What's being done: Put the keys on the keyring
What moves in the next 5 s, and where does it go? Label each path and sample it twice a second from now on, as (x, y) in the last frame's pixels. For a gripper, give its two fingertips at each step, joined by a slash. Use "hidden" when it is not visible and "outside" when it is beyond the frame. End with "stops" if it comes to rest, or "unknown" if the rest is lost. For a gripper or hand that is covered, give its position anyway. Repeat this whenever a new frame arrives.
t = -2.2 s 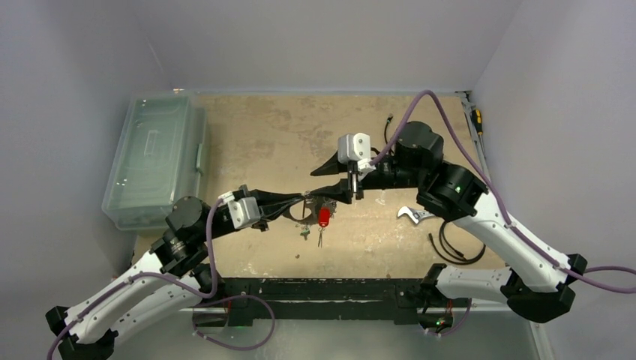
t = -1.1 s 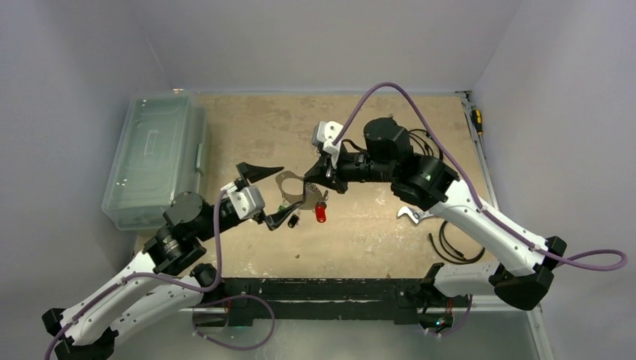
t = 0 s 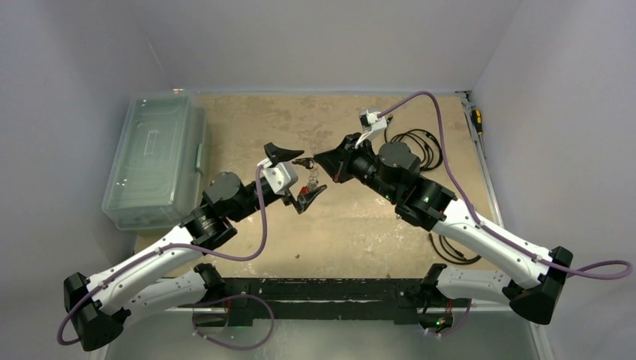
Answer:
large metal keyring with tagged keys: (313, 178) (316, 176) (320, 173) (311, 176) (311, 181) (317, 194) (316, 219) (315, 232) stops
robot's left gripper: (306, 151)/(326, 185) (311, 148)/(330, 181) (318, 161)/(320, 163) (314, 161)/(316, 163) (311, 166)/(312, 168) (317, 186)/(317, 189) (313, 212)/(312, 215) (314, 222)/(313, 225) stops
robot's right gripper: (316, 155)/(316, 155) (313, 160)/(313, 160) (314, 157)/(314, 157) (311, 156)/(311, 156) (307, 153)/(316, 150) (332, 164)/(340, 152) (319, 208)/(318, 191) (314, 219)/(312, 209) (314, 220)/(312, 214) stops

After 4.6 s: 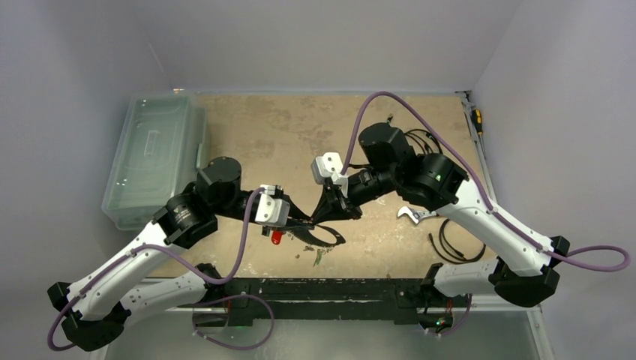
large metal keyring with tagged keys: (315, 235) (313, 233) (313, 231) (318, 227) (320, 217) (316, 216) (310, 219) (309, 220) (308, 218) stops
robot's left gripper: (316, 224)/(315, 227) (316, 219)/(315, 222) (315, 202)/(315, 216) (314, 198)/(314, 212) (314, 199)/(315, 207) (311, 196)/(311, 205) (312, 201)/(312, 209) (313, 203)/(313, 211) (313, 201)/(313, 209) (313, 197)/(314, 205) (314, 194)/(315, 202)
robot's right gripper: (312, 220)/(312, 219) (313, 215)/(313, 215) (308, 207)/(308, 207) (315, 198)/(315, 198) (315, 195)/(315, 195) (314, 200)/(316, 191) (321, 196)/(324, 179) (319, 205)/(320, 195) (323, 210)/(324, 198) stops

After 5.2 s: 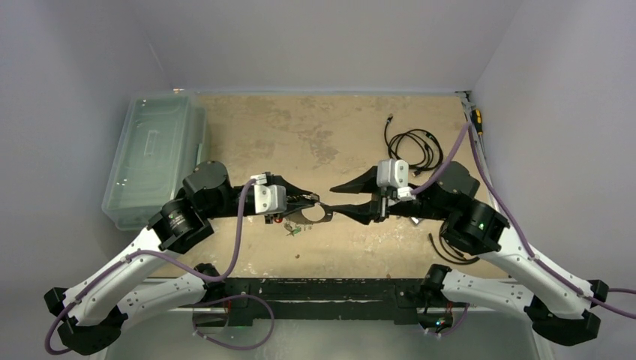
large metal keyring with tagged keys: (308, 213) (308, 214) (308, 219) (309, 225) (318, 229) (320, 238) (320, 243) stops
robot's left gripper: (314, 195)/(315, 203) (314, 196)/(315, 204) (314, 197)/(315, 204) (307, 187)/(311, 211) (295, 183)/(306, 214) (286, 178)/(302, 199) (272, 170)/(294, 190) (269, 169)/(292, 187) (266, 168)/(290, 185) (259, 167)/(285, 181) (247, 164)/(278, 176)
robot's right gripper: (328, 205)/(330, 189) (316, 206)/(317, 196) (318, 202)/(318, 200) (319, 203)/(319, 202) (317, 203)/(317, 203) (323, 209)/(323, 209) (331, 207)/(344, 203) (324, 200)/(337, 197) (311, 210)/(324, 208) (305, 219)/(319, 216) (291, 235)/(304, 231)

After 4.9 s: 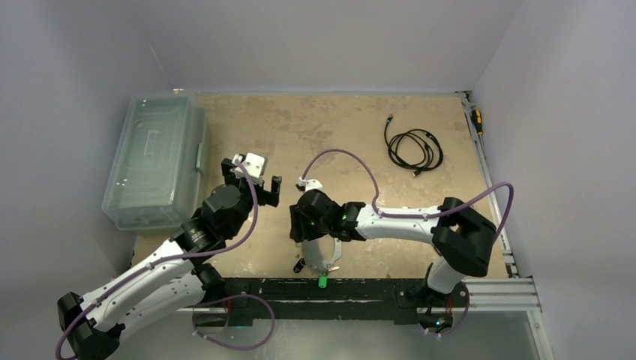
large metal keyring with tagged keys: (321, 246) (340, 247) (362, 249) (376, 251) (381, 249) (361, 232) (342, 215) (302, 215) (304, 219) (318, 223) (320, 220)
robot's left gripper: (248, 165)/(279, 176) (246, 164)/(278, 175) (245, 165)/(277, 175) (264, 170)/(294, 183) (274, 177)/(302, 193) (272, 174)/(300, 190) (262, 168)/(292, 182) (231, 160)/(264, 165) (245, 166)/(272, 181) (285, 189)/(295, 217) (296, 201)/(299, 228)
robot's right gripper: (292, 235)/(305, 231) (278, 241)/(291, 238) (329, 245)/(345, 246) (359, 227)/(375, 233) (363, 235)/(390, 243) (360, 231)/(371, 232) (337, 201)/(350, 203) (280, 204)/(287, 203) (303, 224)/(304, 215) (320, 240)/(316, 226) (325, 238)/(317, 222)

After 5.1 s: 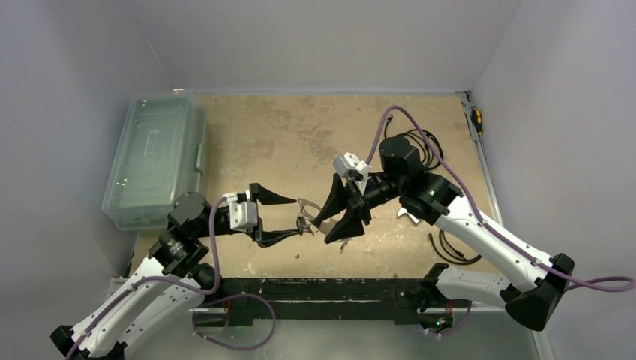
large metal keyring with tagged keys: (319, 219) (318, 210) (319, 209) (323, 207) (330, 205) (330, 204) (328, 203) (333, 201) (334, 193) (337, 185) (339, 187)
robot's left gripper: (298, 202)/(301, 229) (299, 202)/(301, 232) (303, 207)/(304, 216) (298, 196)/(299, 197) (294, 185)/(302, 224) (302, 188)/(307, 216) (309, 200)/(309, 202) (296, 192)/(296, 193) stops
robot's right gripper: (324, 237)/(317, 221) (321, 229)/(316, 212) (321, 228)/(316, 212) (328, 229)/(323, 212) (330, 227)/(327, 209) (330, 227)/(326, 208) (327, 225)/(324, 207) (330, 223)/(330, 206) (328, 214)/(330, 198) (329, 202)/(334, 187) (332, 207)/(337, 190)

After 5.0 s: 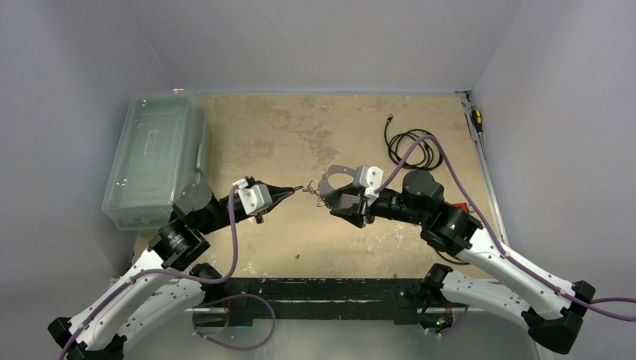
large metal keyring with tagged keys: (339, 187) (340, 181) (336, 170) (333, 178) (321, 184) (278, 197) (315, 195) (324, 195) (337, 200) (341, 222) (341, 237)
robot's left gripper: (293, 188)/(293, 189) (290, 187)/(291, 188) (293, 184)/(293, 186) (286, 179)/(286, 181) (284, 176)/(285, 177) (286, 172)/(287, 173) (297, 166)/(298, 167) (320, 171)/(321, 172) (347, 171)/(348, 172) (366, 215)/(366, 216) (354, 219)/(362, 244)
robot's right gripper: (332, 207)/(337, 190) (328, 203)/(333, 186) (321, 191)/(330, 174) (320, 197)/(328, 181) (317, 202)/(325, 185) (315, 218)/(331, 187) (323, 215)/(341, 186) (341, 210)/(364, 186) (354, 201)/(380, 183) (376, 191)/(404, 181) (389, 186)/(416, 182)

